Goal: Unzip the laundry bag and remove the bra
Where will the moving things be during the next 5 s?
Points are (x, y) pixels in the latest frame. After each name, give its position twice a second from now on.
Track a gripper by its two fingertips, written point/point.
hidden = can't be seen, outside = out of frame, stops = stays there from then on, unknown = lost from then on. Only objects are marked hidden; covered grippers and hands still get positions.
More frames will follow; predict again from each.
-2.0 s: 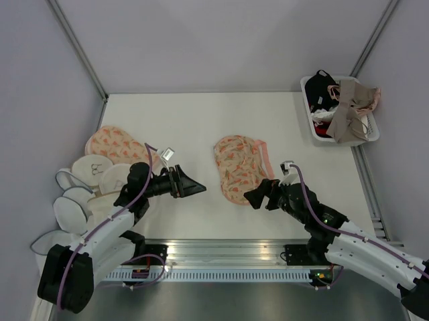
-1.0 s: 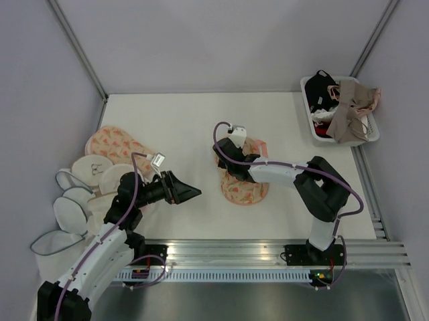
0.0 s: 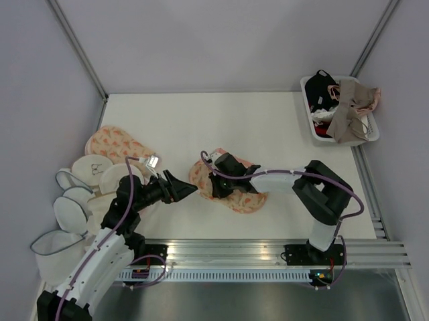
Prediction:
peach floral mesh laundry bag: (228, 182) (241, 187) (243, 189) (256, 191) (261, 191) (231, 173) (205, 160) (210, 177) (214, 178) (214, 175) (215, 174)
robot's left gripper: (187, 188)/(196, 186) (184, 192)/(198, 187) (204, 192)/(215, 188) (219, 195)/(223, 194) (227, 189)/(227, 189) (224, 157)/(224, 157) (229, 146)/(229, 146) (244, 182)/(244, 182) (237, 163)/(253, 167) (202, 200)/(215, 191) (211, 200)/(221, 186)
robot's right gripper: (215, 195)/(215, 195) (237, 206)/(237, 206) (240, 207)/(240, 207) (239, 205)/(239, 205) (240, 191)/(240, 191) (255, 180)/(267, 178) (272, 179)/(285, 179) (276, 178)/(289, 179) (275, 178)/(289, 179) (271, 181)/(289, 181) (269, 184)/(286, 184)

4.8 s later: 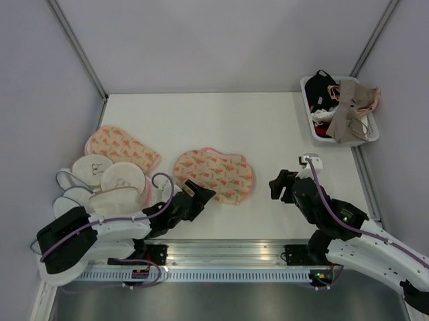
peach floral mesh laundry bag: (214, 175) (216, 171) (218, 170) (222, 174) (224, 175) (226, 176) (227, 175) (220, 171) (214, 168) (213, 170) (214, 174)
robot's left gripper: (203, 205)/(214, 191) (222, 192)/(228, 183) (227, 188)/(227, 188) (231, 186)/(231, 186) (232, 189)/(232, 189) (234, 189)/(234, 189) (229, 184)/(229, 184) (209, 174)/(209, 174) (206, 175)/(206, 175) (208, 176)/(208, 176) (209, 178)/(209, 178)
robot's right gripper: (270, 183)/(287, 183) (263, 193)/(278, 192) (253, 200)/(266, 198) (247, 202)/(257, 198) (245, 200)/(254, 197) (251, 195)/(251, 195) (251, 192)/(251, 192) (258, 193)/(258, 193) (253, 198)/(260, 197) (234, 197)/(243, 193) (235, 192)/(235, 192)

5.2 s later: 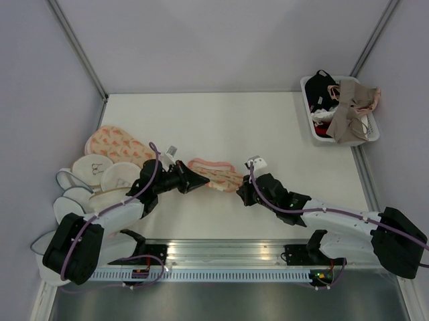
peach floral mesh laundry bag: (214, 175) (214, 176) (215, 176) (216, 177) (217, 176) (220, 175) (245, 165) stops
robot's left gripper: (209, 180)/(209, 180) (209, 182)/(209, 182) (210, 183)/(210, 183) (210, 182)/(210, 182) (210, 183)/(210, 183) (213, 184)/(213, 184) (221, 177)/(227, 168) (217, 192)/(227, 183) (227, 196)/(229, 194) (228, 194)/(228, 194) (222, 188)/(222, 188)
robot's right gripper: (237, 190)/(237, 190) (232, 197)/(238, 193) (232, 201)/(236, 199) (231, 200)/(236, 197) (237, 194)/(237, 194) (251, 196)/(251, 196) (252, 195)/(252, 195) (236, 202)/(236, 202) (228, 204)/(228, 204) (238, 207)/(238, 207) (256, 203)/(256, 203)

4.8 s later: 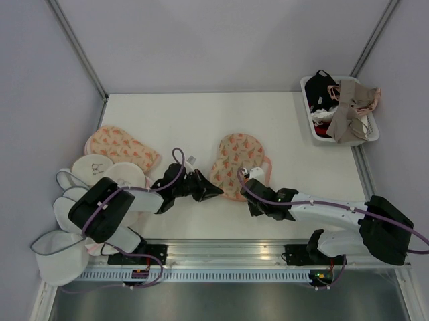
peach floral mesh laundry bag: (240, 167) (252, 167) (250, 172) (242, 180) (241, 181) (239, 177) (240, 172) (237, 174) (230, 179) (227, 177) (225, 174)
robot's left gripper: (222, 191)/(222, 191) (224, 177)/(233, 172) (207, 187)/(219, 179) (213, 199)/(220, 192) (218, 194)/(218, 194) (213, 187)/(213, 187) (210, 170)/(222, 164) (202, 186)/(215, 177) (220, 201)/(227, 195) (225, 194)/(225, 194) (221, 189)/(221, 189)
robot's right gripper: (252, 206)/(252, 206) (252, 198)/(252, 198) (230, 202)/(230, 202) (218, 205)/(218, 205) (228, 211)/(228, 211) (259, 198)/(259, 198) (266, 193)/(266, 193) (235, 204)/(235, 204) (220, 206)/(220, 206) (224, 211)/(224, 211) (251, 206)/(251, 206)

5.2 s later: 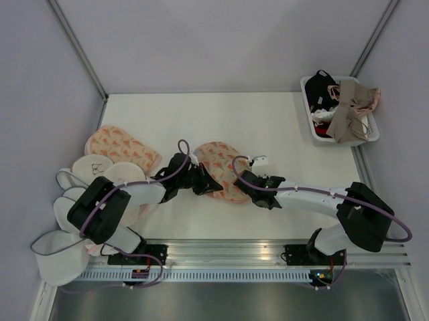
peach floral mesh laundry bag: (225, 173) (239, 159) (241, 162) (239, 168) (244, 171) (246, 166) (250, 169) stops
robot's left gripper: (222, 188)/(222, 188) (228, 171)/(239, 167) (204, 184)/(219, 176) (212, 192)/(222, 184) (219, 185)/(219, 185) (210, 191)/(222, 180) (202, 190)/(214, 180) (196, 194)/(208, 184) (193, 198)/(205, 188) stops
robot's right gripper: (262, 193)/(262, 193) (267, 190)/(267, 190) (244, 198)/(244, 198) (229, 203)/(229, 203) (240, 206)/(240, 206) (266, 201)/(266, 201) (268, 187)/(283, 186) (229, 171)/(243, 168) (231, 168)/(231, 168) (238, 162)/(241, 161) (235, 170)/(235, 170)

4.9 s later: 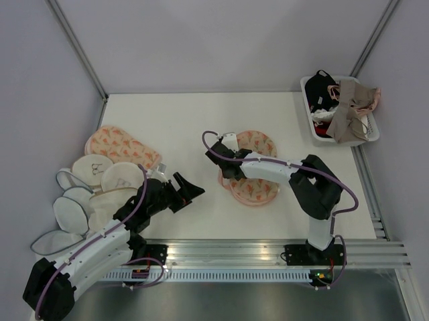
peach floral mesh laundry bag: (251, 169) (257, 168) (275, 168) (278, 169) (278, 169) (278, 169) (277, 169) (273, 171) stops
pink bra with black straps: hidden (261, 168) (261, 168) (261, 168) (261, 168) (260, 168) (258, 167) (254, 169) (264, 149) (283, 111) (331, 84)
robot's right gripper: (232, 171)/(236, 170) (260, 155)/(260, 155) (326, 154)/(345, 160) (285, 152)/(304, 156) (260, 159)/(275, 161) (263, 162)/(268, 162) (262, 166)/(262, 166) (256, 148)/(256, 148) (268, 114)/(268, 114) (298, 72)/(298, 72) (351, 42)/(351, 42)

